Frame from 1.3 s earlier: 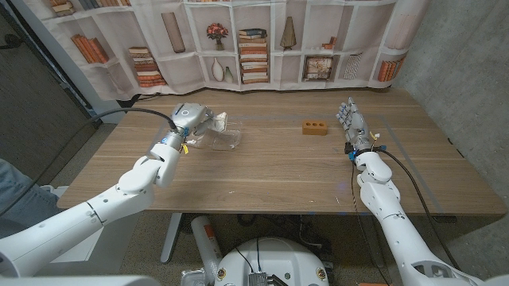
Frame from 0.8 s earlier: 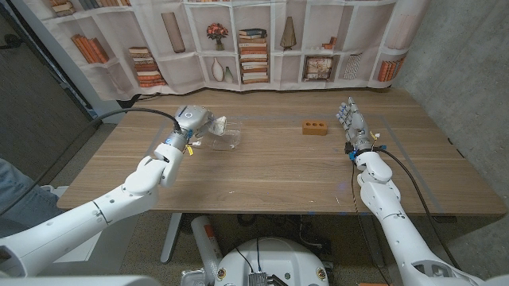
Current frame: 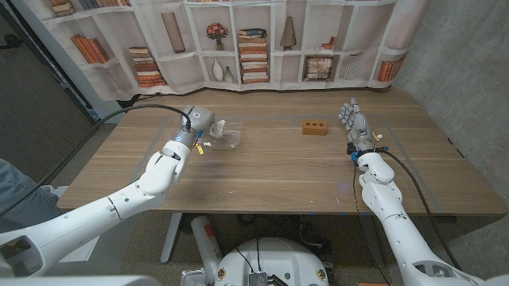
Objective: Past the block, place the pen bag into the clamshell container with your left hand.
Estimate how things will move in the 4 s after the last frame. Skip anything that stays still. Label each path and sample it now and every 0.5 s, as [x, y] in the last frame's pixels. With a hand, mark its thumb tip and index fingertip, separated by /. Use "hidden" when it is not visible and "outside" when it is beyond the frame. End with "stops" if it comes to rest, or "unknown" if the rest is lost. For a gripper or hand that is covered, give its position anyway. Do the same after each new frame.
white patterned pen bag: [210, 126] [212, 127] [213, 128] [215, 130] [218, 129] stops
left robot hand: [214, 130]/[212, 122] [215, 130]/[214, 122] [215, 130]/[215, 122] [215, 131]/[215, 123] [212, 132]/[214, 121] [212, 132]/[213, 118] [213, 129]/[212, 115] [211, 124]/[209, 111] [210, 121]/[208, 107]

